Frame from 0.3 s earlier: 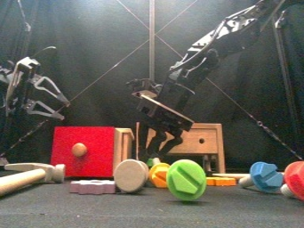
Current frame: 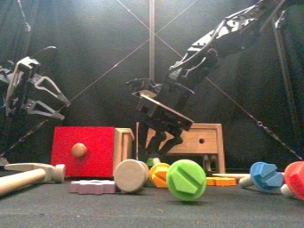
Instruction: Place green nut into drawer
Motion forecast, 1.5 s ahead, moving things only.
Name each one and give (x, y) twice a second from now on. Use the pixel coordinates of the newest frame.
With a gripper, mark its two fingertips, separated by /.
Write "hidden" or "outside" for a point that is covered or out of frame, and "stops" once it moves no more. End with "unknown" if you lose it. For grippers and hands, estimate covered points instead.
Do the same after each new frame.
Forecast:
green nut: (152, 162) (141, 147) (120, 136) (98, 125)
right gripper: (143, 162)/(153, 163) (131, 149)/(143, 149) (110, 137)/(123, 138) (88, 125)/(102, 127)

